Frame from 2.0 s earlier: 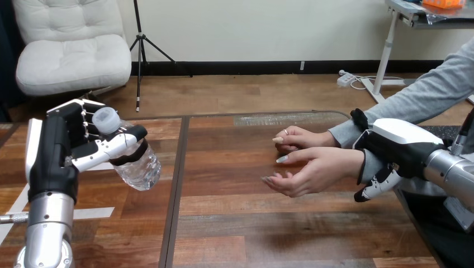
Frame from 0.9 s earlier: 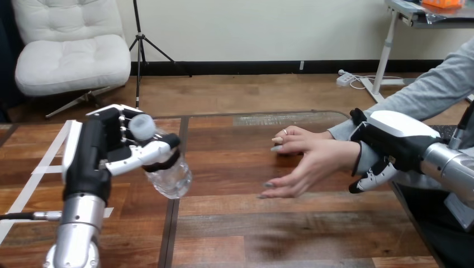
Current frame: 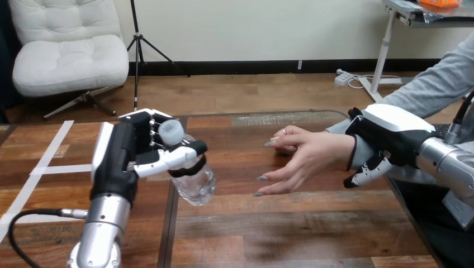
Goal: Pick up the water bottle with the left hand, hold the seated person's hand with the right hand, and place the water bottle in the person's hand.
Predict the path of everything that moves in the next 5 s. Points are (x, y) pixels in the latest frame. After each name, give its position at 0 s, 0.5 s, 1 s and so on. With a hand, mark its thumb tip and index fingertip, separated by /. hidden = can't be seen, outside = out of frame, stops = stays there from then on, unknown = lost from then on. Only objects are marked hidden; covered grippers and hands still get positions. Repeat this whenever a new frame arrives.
clear plastic water bottle: (189, 164) (201, 165) (203, 161) (204, 160) (205, 159) (207, 158) (214, 154) (229, 155) (241, 156) (243, 156) (246, 156)
left robot hand: (204, 147)/(184, 130) (217, 148)/(195, 130) (220, 144)/(199, 125) (221, 144)/(200, 124) (223, 143)/(202, 123) (224, 142)/(204, 122) (231, 137)/(210, 118) (245, 138)/(224, 119) (257, 140)/(236, 121) (260, 140)/(240, 120) (264, 139)/(243, 120)
right robot hand: (346, 184)/(346, 141) (344, 184)/(344, 141) (341, 184)/(341, 141) (337, 184)/(337, 141) (334, 184)/(334, 141) (331, 184)/(330, 141) (327, 185)/(327, 142) (325, 186)/(324, 143) (323, 186)/(321, 142) stops
person's left hand: (266, 144)/(258, 178) (263, 146)/(257, 181) (261, 147)/(255, 184) (258, 148)/(251, 185) (255, 148)/(248, 186) (252, 148)/(244, 187) (250, 150)/(241, 190) (248, 147)/(241, 186) (252, 145)/(241, 187) (254, 145)/(236, 185) (257, 146)/(232, 183)

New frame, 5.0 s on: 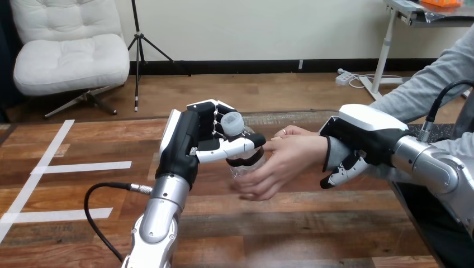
clear plastic water bottle: (246, 156) (248, 153) (251, 151) (254, 148) (257, 147) (260, 147) stops
left robot hand: (264, 139)/(243, 120) (267, 135)/(246, 116) (270, 133)/(250, 114) (274, 130)/(254, 112) (277, 129)/(257, 111) (280, 128)/(259, 110) (282, 129)/(261, 110) (282, 131)/(263, 110) (280, 135)/(264, 111) (276, 132)/(261, 107) (268, 120)/(254, 92)
person's left hand: (257, 146)/(232, 183) (259, 143)/(234, 172) (262, 141)/(237, 167) (265, 139)/(239, 165) (268, 137)/(241, 163) (271, 136)/(244, 163) (273, 135)/(246, 163) stops

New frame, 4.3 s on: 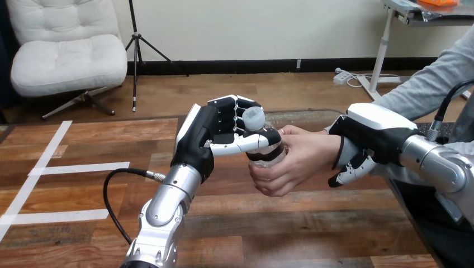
clear plastic water bottle: (265, 152) (264, 149) (262, 146) (262, 145) (264, 146) (264, 148) (265, 150) (265, 151) (266, 156) (267, 162) (267, 167)
left robot hand: (278, 137)/(263, 113) (271, 125)/(257, 98) (264, 113)/(251, 84) (221, 92)/(218, 68) (176, 86)/(182, 66) (147, 90)/(160, 70) (132, 91)/(147, 71) (116, 93)/(134, 73) (114, 95)/(136, 74) (115, 98)/(141, 76) (116, 100)/(147, 77)
right robot hand: (330, 183)/(328, 138) (330, 182)/(328, 138) (329, 182)/(327, 138) (329, 182)/(327, 138) (330, 183)/(328, 139) (331, 185)/(330, 140) (332, 187)/(330, 141) (332, 189)/(330, 141) (324, 182)/(324, 140) (314, 172)/(315, 138) (304, 163)/(307, 135)
person's left hand: (276, 138)/(249, 167) (276, 136)/(248, 164) (276, 134)/(247, 162) (276, 133)/(247, 161) (276, 134)/(248, 161) (277, 137)/(249, 164) (277, 138)/(249, 165) (278, 140)/(250, 166) (278, 145)/(250, 170) (279, 150)/(251, 174) (279, 156)/(252, 178)

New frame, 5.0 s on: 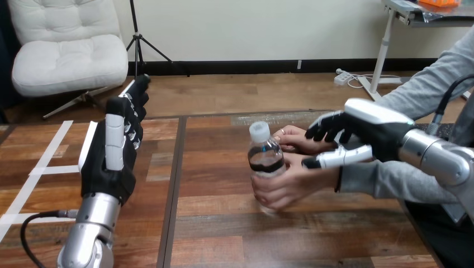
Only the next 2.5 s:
clear plastic water bottle: (267, 167) (270, 168) (273, 169) (277, 167) (283, 165) (287, 167)
left robot hand: (116, 100)/(147, 77) (111, 109)/(147, 85) (106, 119)/(147, 92) (103, 131)/(141, 102) (106, 137)/(140, 110) (106, 139)/(139, 114)
right robot hand: (304, 163)/(307, 135) (310, 150)/(309, 121) (317, 137)/(312, 107) (345, 122)/(319, 98) (365, 115)/(316, 99) (373, 131)/(312, 115)
person's left hand: (279, 156)/(252, 178) (282, 159)/(254, 179) (285, 161)/(256, 180) (289, 162)/(258, 176) (294, 165)/(262, 174) (298, 165)/(267, 175)

